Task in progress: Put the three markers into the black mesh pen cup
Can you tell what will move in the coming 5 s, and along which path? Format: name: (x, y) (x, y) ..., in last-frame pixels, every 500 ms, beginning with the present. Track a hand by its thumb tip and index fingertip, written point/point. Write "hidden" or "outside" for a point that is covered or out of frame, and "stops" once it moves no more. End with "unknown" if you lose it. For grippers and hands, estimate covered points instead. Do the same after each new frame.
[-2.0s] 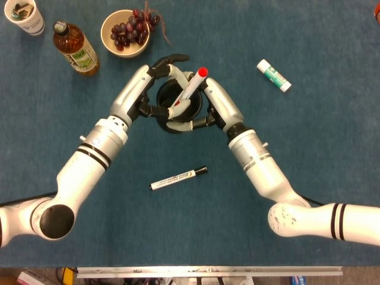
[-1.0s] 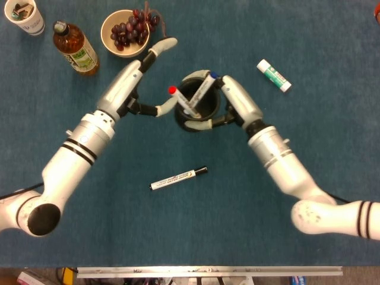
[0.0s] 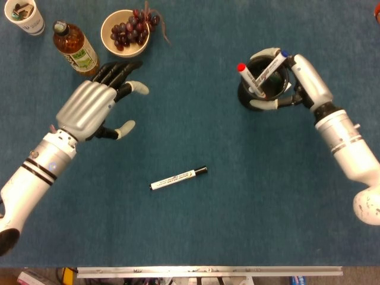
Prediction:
black mesh pen cup: (263, 83) (267, 75) (271, 72) (274, 73) (276, 72) (280, 71) (280, 72) (281, 71) (283, 72) stops
red-capped marker: (251, 81) (256, 73) (259, 69) (262, 69) (265, 68) (270, 66) (270, 67) (271, 66) (272, 67) (274, 67) (275, 66)
blue-capped marker: (268, 72) (273, 65) (277, 61) (281, 62) (284, 61) (288, 60) (288, 61) (290, 59) (291, 61) (293, 60) (294, 61)
black-capped marker: (178, 178) (178, 178) (178, 178) (178, 178) (178, 178) (178, 178) (173, 170) (172, 161) stops
left robot hand: (134, 122)/(148, 92) (139, 158)/(155, 135) (163, 194)/(182, 173) (166, 195)/(194, 162) (170, 197)/(198, 160) (167, 189)/(194, 153) (154, 174)/(180, 138) (153, 159)/(175, 122) (168, 173)/(185, 150) (177, 173)/(191, 158) (178, 166)/(189, 152)
right robot hand: (251, 102)/(251, 58) (255, 95)/(256, 49) (258, 91)/(260, 46) (261, 92)/(263, 46) (263, 91)/(266, 46) (267, 90)/(271, 45) (267, 90)/(271, 46) (268, 89)/(273, 44) (269, 90)/(274, 45) (271, 90)/(275, 45) (273, 90)/(277, 45)

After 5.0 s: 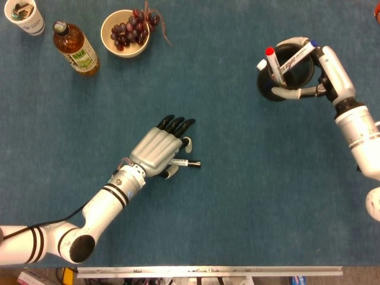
black mesh pen cup: (286, 72) (287, 72) (289, 72) (290, 72) (285, 75) (270, 90) (246, 103) (225, 105) (207, 110) (191, 115) (188, 115)
red-capped marker: (275, 66) (277, 66) (279, 66) (280, 65) (275, 69) (259, 87) (236, 100) (214, 102) (195, 108) (179, 113) (176, 113)
blue-capped marker: (294, 61) (296, 61) (298, 61) (299, 60) (294, 64) (277, 78) (251, 91) (229, 93) (209, 99) (194, 105) (191, 104)
black-capped marker: (172, 162) (172, 162) (172, 163) (173, 160) (175, 147) (154, 118) (148, 98) (156, 90) (176, 90) (193, 100) (193, 98)
left robot hand: (178, 166)/(189, 152) (179, 169)/(188, 157) (180, 168)/(187, 160) (182, 166)/(187, 161) (183, 154)/(188, 148) (162, 122)/(164, 113) (154, 100)/(155, 88) (161, 88)/(161, 77) (181, 88)/(179, 75) (199, 99)/(197, 85) (199, 97)/(196, 84)
right robot hand: (273, 90)/(277, 45) (274, 90)/(278, 46) (275, 89)/(281, 45) (277, 88)/(282, 45) (272, 92)/(277, 48) (258, 109)/(258, 65) (236, 122)/(234, 78) (215, 123)/(211, 81) (197, 129)/(192, 87) (181, 134)/(176, 91) (178, 133)/(174, 91)

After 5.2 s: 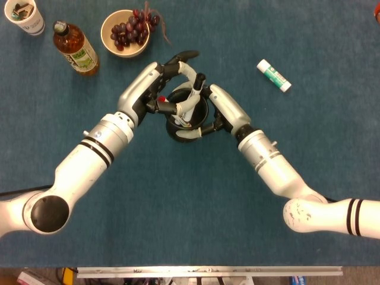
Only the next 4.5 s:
black mesh pen cup: (187, 115) (187, 114) (192, 113) (202, 119) (204, 127) (199, 132) (199, 134) stops
red-capped marker: (175, 112) (176, 110) (183, 106) (193, 112) (196, 122) (191, 130) (192, 135) stops
blue-capped marker: (190, 104) (189, 101) (189, 97) (199, 104) (201, 114) (197, 121) (195, 125) stops
black-capped marker: (194, 98) (193, 99) (199, 102) (208, 108) (205, 120) (198, 127) (197, 131) stops
left robot hand: (199, 96)/(196, 83) (195, 94)/(192, 73) (187, 87)/(182, 35) (169, 91)/(166, 33) (167, 98)/(165, 40) (165, 100)/(163, 43) (163, 102)/(161, 45) (157, 100)/(154, 43) (127, 97)/(125, 39) (70, 104)/(66, 52)
right robot hand: (177, 133)/(173, 90) (177, 132)/(173, 90) (182, 131)/(178, 88) (194, 137)/(189, 95) (196, 145)/(191, 104) (193, 151)/(185, 109) (196, 155)/(187, 101) (213, 154)/(204, 92) (267, 128)/(257, 80) (339, 110)/(332, 75)

